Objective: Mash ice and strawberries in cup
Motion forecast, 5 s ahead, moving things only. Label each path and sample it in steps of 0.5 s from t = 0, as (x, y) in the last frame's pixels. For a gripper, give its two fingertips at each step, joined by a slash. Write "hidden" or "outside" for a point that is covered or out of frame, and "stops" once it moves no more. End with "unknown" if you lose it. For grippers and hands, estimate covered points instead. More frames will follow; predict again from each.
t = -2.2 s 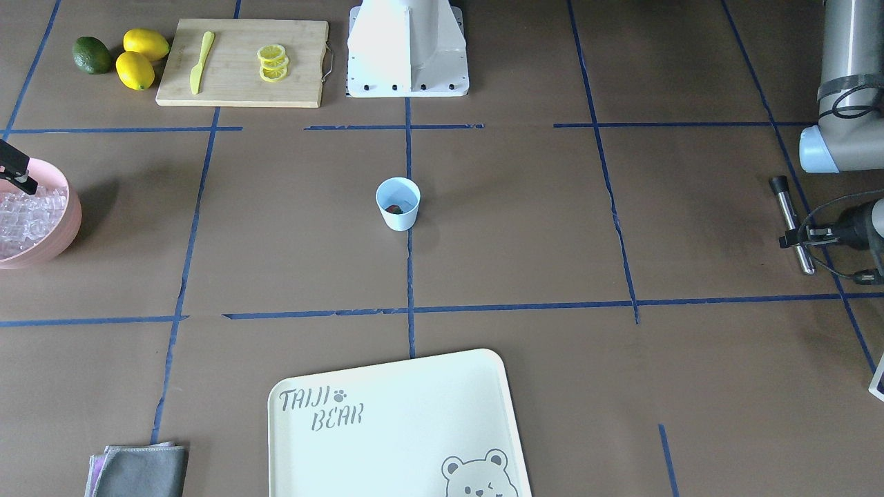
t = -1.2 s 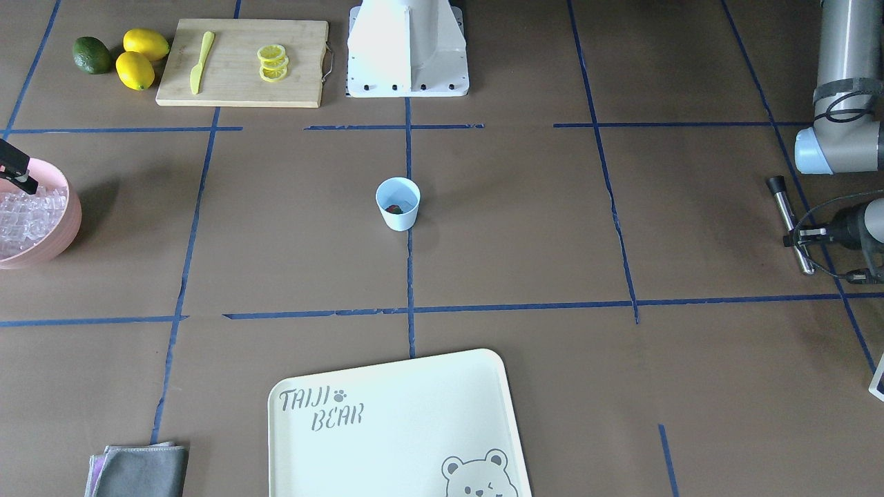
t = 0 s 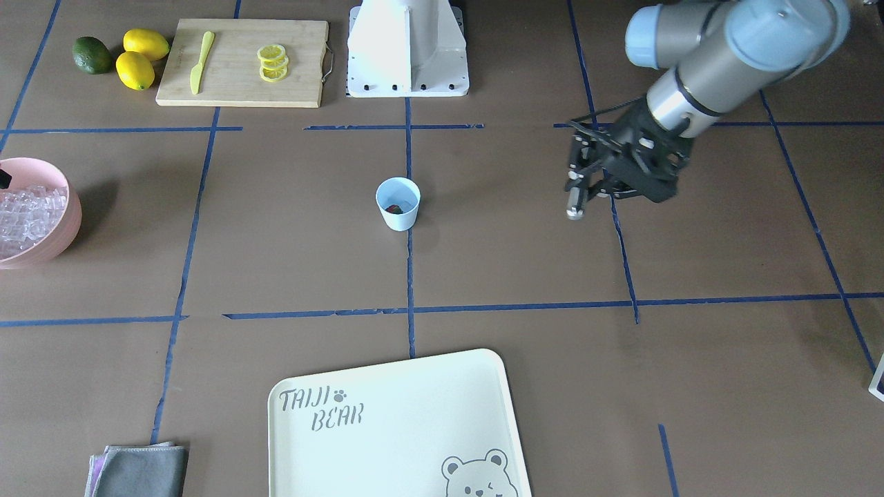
steel muddler with black tip: (577, 179) (450, 177) (396, 175) (386, 173) (382, 168) (383, 165) (387, 169) (386, 167) (393, 172) (421, 193) (449, 215)
robot's left gripper: (588, 201)/(573, 192) (431, 191)/(416, 180) (380, 175)/(364, 163) (379, 172)/(364, 161) (381, 170)/(367, 160) (379, 167)/(366, 157) (385, 174)/(372, 164) (388, 175)/(375, 166) (376, 160)/(363, 150) (386, 165)/(370, 155) (447, 221)/(429, 213)
robot's right gripper: (16, 187)/outside outside outside stops

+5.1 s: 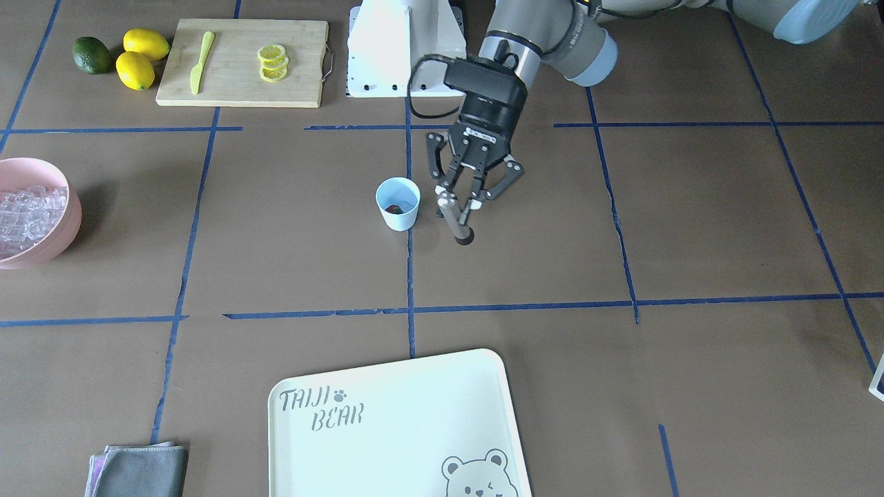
steel muddler with black tip: (454, 220) (602, 221) (740, 222) (754, 211) (769, 201) (783, 191) (784, 192) (783, 195) stops
robot's left gripper: (471, 236)/(453, 229) (644, 276)/(625, 271) (751, 236)/(733, 236) (778, 209)/(762, 211) (789, 207)/(774, 208) (792, 208)/(777, 209) (793, 209)/(778, 211) (793, 210)/(778, 212) (800, 209)/(772, 213) (812, 210)/(770, 214) (875, 198)/(820, 198)

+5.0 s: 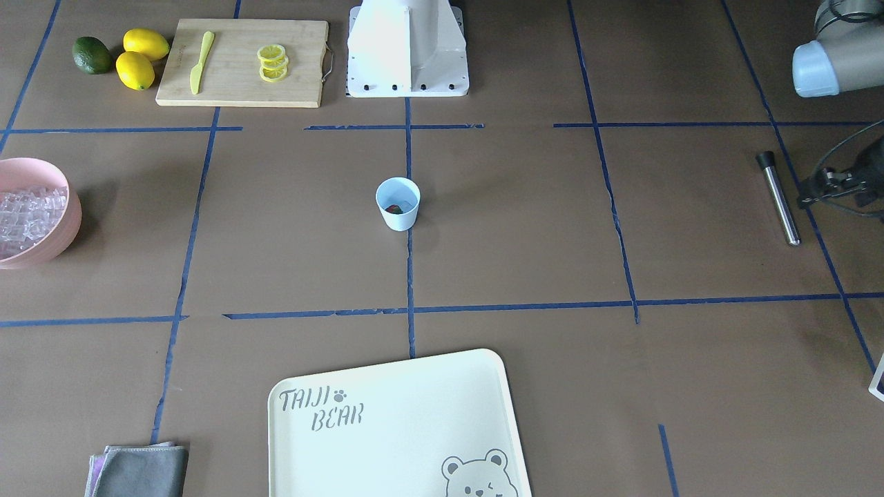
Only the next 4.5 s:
robot's left gripper: (869, 200)/(815, 200) outside outside outside outside outside outside stops

